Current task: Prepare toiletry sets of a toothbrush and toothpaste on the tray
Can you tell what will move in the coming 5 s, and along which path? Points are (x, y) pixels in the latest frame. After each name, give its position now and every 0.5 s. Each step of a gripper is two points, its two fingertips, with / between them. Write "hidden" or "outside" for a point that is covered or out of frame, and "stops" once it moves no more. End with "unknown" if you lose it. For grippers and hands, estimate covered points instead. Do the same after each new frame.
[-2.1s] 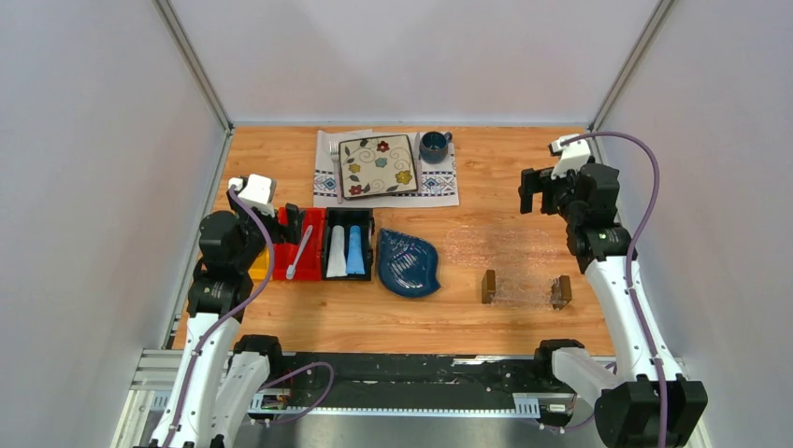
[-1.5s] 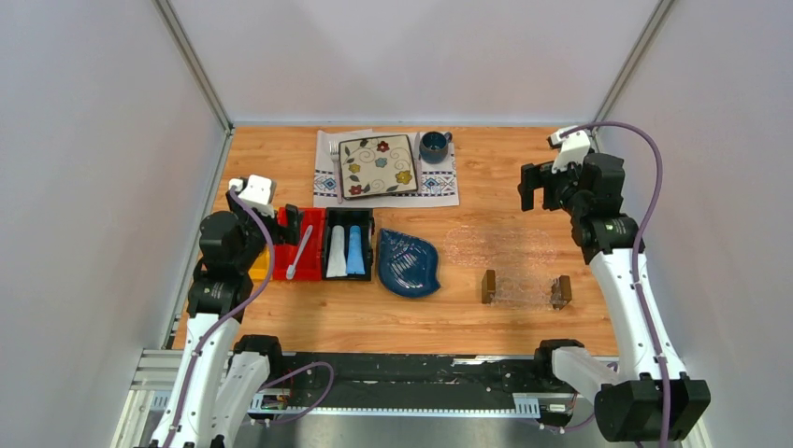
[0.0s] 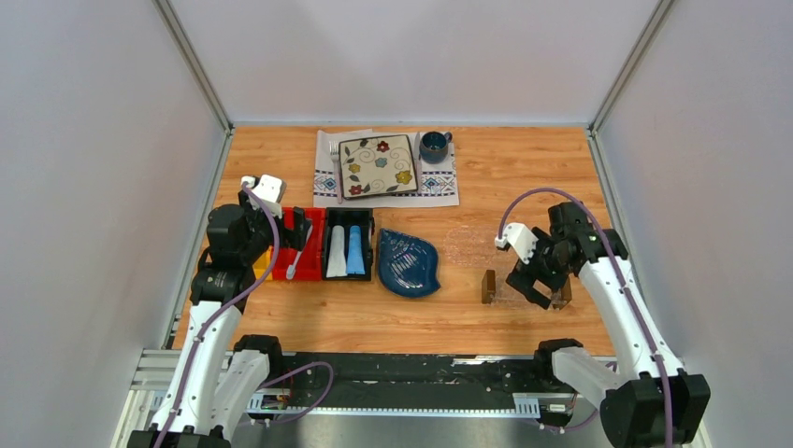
clear holder with wooden ends: (525, 290) (525, 290) (525, 290) (525, 288) (525, 287) (522, 274) (516, 251) (508, 244) (505, 239) (501, 239) (497, 240)
robot's right gripper: (530, 300)/(546, 266) (529, 299)/(536, 263) (524, 300)/(526, 265) (520, 298)/(523, 264) (519, 297)/(523, 269) (521, 289)/(524, 261) (514, 264)/(514, 235) (505, 256)/(504, 229) (502, 251)/(502, 225) (498, 251)/(498, 224) (494, 252)/(494, 225)

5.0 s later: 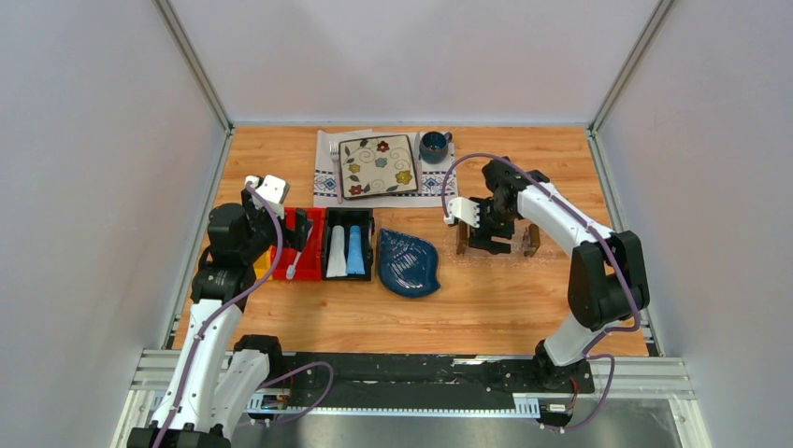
robot's right gripper: (494, 252)/(493, 225) (489, 253)/(488, 227) (488, 253)/(487, 227) (489, 255)/(488, 229) (488, 254)/(488, 228) (488, 254)/(487, 228) (488, 254)/(489, 228) (489, 254)/(489, 228) (490, 255)/(491, 224) (487, 252)/(489, 219) (480, 244)/(487, 209)

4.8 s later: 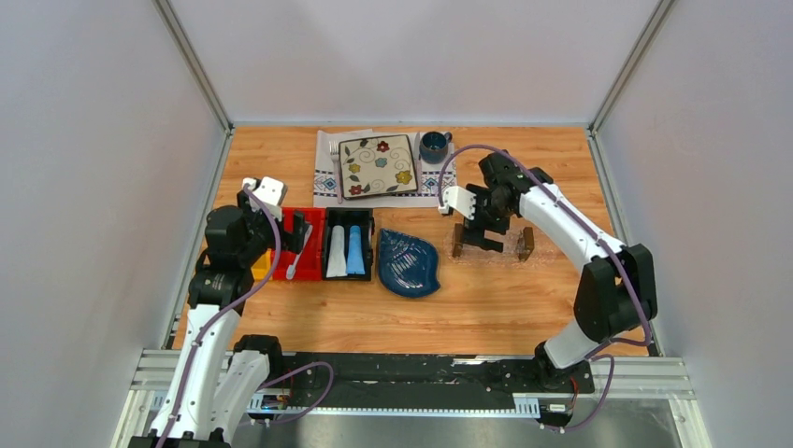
robot's left gripper: (273, 210)/(307, 222) (246, 208)/(283, 219) (218, 218)/(256, 224) (209, 225)/(239, 225) (212, 228)/(238, 227) (220, 228)/(238, 227) (228, 229)/(239, 228) (232, 231)/(243, 230) (238, 236)/(247, 236) stops
robot's right gripper: (485, 248)/(488, 214) (469, 227)/(486, 195) (459, 210)/(485, 184) (458, 212)/(485, 186) (453, 217)/(478, 191) (452, 226)/(475, 201) (452, 228)/(476, 203) stops

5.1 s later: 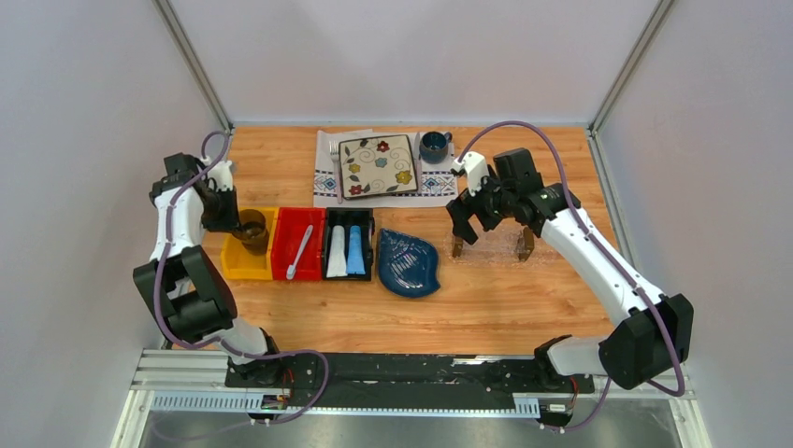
brown translucent cup: (252, 231) (259, 206) (286, 201) (305, 190) (314, 184) (312, 183) (310, 184) (309, 186) (312, 189) (322, 189) (353, 187)
robot's left gripper: (241, 230)/(242, 230) (247, 203)/(248, 203) (275, 197)/(276, 197) (295, 187)/(297, 187) (302, 177)/(304, 177) (297, 175)/(299, 175) (296, 178)/(298, 178) (293, 183)/(294, 183) (296, 181)/(298, 181) (292, 176)/(310, 177) (293, 167)/(316, 171)
robot's right gripper: (454, 232)/(478, 207) (440, 220)/(465, 190) (410, 198)/(436, 168) (366, 185)/(393, 160) (337, 175)/(365, 154) (321, 173)/(348, 157) (317, 176)/(341, 162) (314, 183)/(331, 172) (321, 179)/(325, 177) (334, 182)/(338, 180) (365, 179)/(368, 177)

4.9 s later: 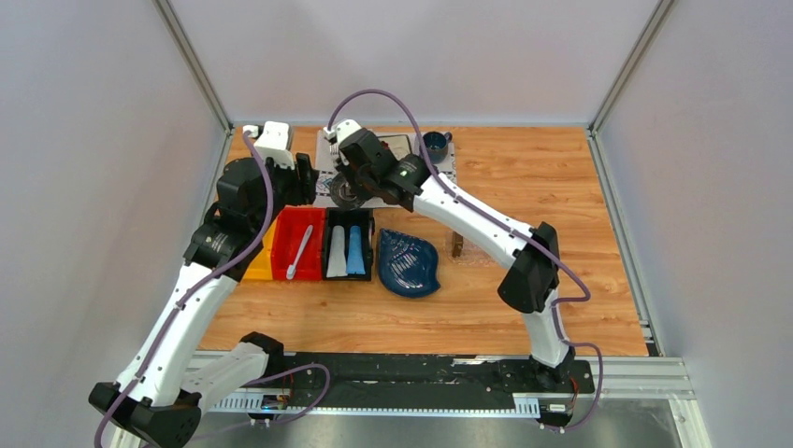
brown translucent cup: (346, 189) (407, 167) (483, 174) (544, 187) (553, 206) (554, 221) (555, 225) (552, 232) stops
robot's left gripper: (293, 167)/(317, 170) (289, 174)/(311, 181) (281, 190)/(302, 197) (268, 196)/(297, 205) (266, 202)/(295, 211) (265, 207)/(294, 216) stops
robot's right gripper: (361, 183)/(364, 180) (420, 163)/(424, 161) (496, 173)/(501, 172) (556, 190)/(560, 190) (572, 209)/(576, 209) (564, 224)/(568, 224) (565, 228)/(569, 228) (561, 237)/(565, 237) stops

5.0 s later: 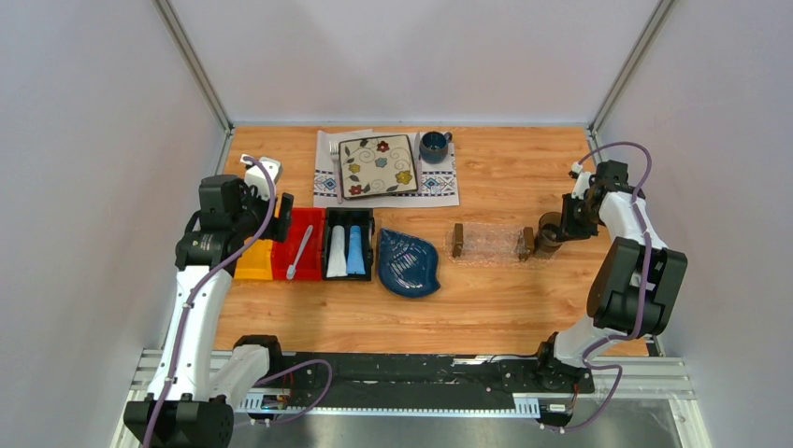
robot's left gripper: (261, 211)/(290, 220) (261, 211)/(290, 220) (261, 212)/(290, 221) (262, 212)/(290, 221) (262, 214)/(290, 223) (262, 214)/(290, 223) (262, 215)/(290, 224) (263, 215)/(291, 224) (267, 219)/(293, 229) (273, 221)/(299, 231) (300, 219)/(322, 228)
robot's right gripper: (559, 237)/(562, 238) (559, 238)/(562, 239) (557, 238)/(561, 239) (557, 238)/(561, 239) (557, 236)/(564, 237) (556, 235)/(566, 236) (564, 221)/(576, 222) (575, 201)/(593, 201) (548, 189)/(570, 186) (505, 202)/(525, 194) (494, 211)/(514, 202)

